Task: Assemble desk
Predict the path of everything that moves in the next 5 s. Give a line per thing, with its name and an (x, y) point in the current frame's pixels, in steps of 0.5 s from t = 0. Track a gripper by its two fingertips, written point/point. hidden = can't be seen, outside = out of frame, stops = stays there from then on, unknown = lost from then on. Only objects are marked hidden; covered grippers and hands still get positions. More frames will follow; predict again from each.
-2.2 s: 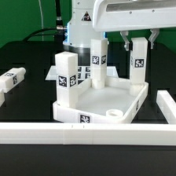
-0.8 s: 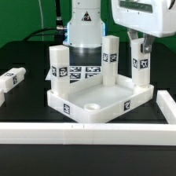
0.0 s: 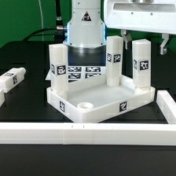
gripper: (133, 49)/(158, 53) (131, 51)/(162, 51) (129, 52)/(159, 50) (137, 51)/(150, 50) (138, 51)/(152, 51) (142, 50)/(154, 52) (143, 50)/(153, 53) (136, 49)/(161, 53) (133, 51)/(163, 52) (132, 53)/(161, 52) (135, 54)/(155, 51)

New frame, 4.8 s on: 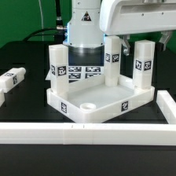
gripper: (132, 54)/(157, 51) (139, 53)/(150, 52) (138, 53)/(151, 53) (140, 53)/(153, 54) (142, 52)/(153, 54) (136, 52)/(162, 54) (134, 54)/(164, 53) (134, 56)/(160, 52) (134, 56)/(155, 52) (140, 55)/(150, 53) (138, 55)/(151, 54)

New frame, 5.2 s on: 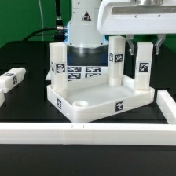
gripper: (138, 54)/(151, 54) (139, 54)/(151, 56) (136, 53)/(156, 56) (131, 54)/(161, 55) (131, 55)/(160, 53) (133, 56)/(155, 52) (138, 55)/(149, 53) (137, 55)/(150, 54) (137, 55)/(151, 56) (138, 54)/(151, 56) (136, 54)/(158, 56)

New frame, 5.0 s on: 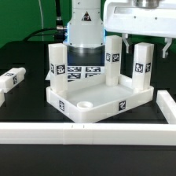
gripper: (136, 54)/(158, 56) (132, 54)/(163, 53) (131, 56)/(158, 52) (136, 55)/(151, 53) (138, 55)/(149, 53) (137, 54)/(150, 54) (138, 53)/(151, 55) (131, 53)/(159, 55) (130, 55)/(158, 53) (131, 57)/(154, 53) (132, 57)/(149, 53)

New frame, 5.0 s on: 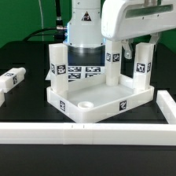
white desk leg: (143, 67) (143, 68) (142, 68) (141, 68) (141, 68) (141, 68) (141, 68) (141, 68) (122, 66) (119, 63) (120, 62)
white desk top with legs: (95, 85) (96, 84) (99, 81) (101, 78) (101, 78) (101, 78) (101, 78) (101, 78) (84, 76) (81, 75) (81, 75)
gripper: (132, 57)/(149, 53) (136, 56)/(146, 54) (135, 55)/(148, 55) (131, 55)/(152, 55) (113, 34)/(143, 32) (109, 34)/(138, 32) (61, 34)/(88, 31) (56, 39)/(83, 36) (16, 39)/(42, 36) (14, 39)/(41, 36) (1, 33)/(28, 31)

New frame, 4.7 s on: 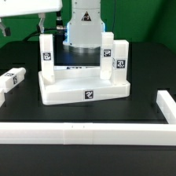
white desk leg: (120, 62) (120, 62) (120, 62) (120, 61) (119, 58) (115, 55) stops
white desk top with legs: (81, 75) (81, 75) (81, 75) (79, 75) (77, 76) stops
gripper: (9, 35)/(36, 32) (2, 37)/(28, 33) (10, 44)/(35, 42) (17, 51)/(42, 49) (23, 57)/(50, 55) (21, 53)/(49, 52) (6, 47)/(32, 45) outside/(25, 52) outside/(21, 54) outside/(15, 59) outside/(7, 65)

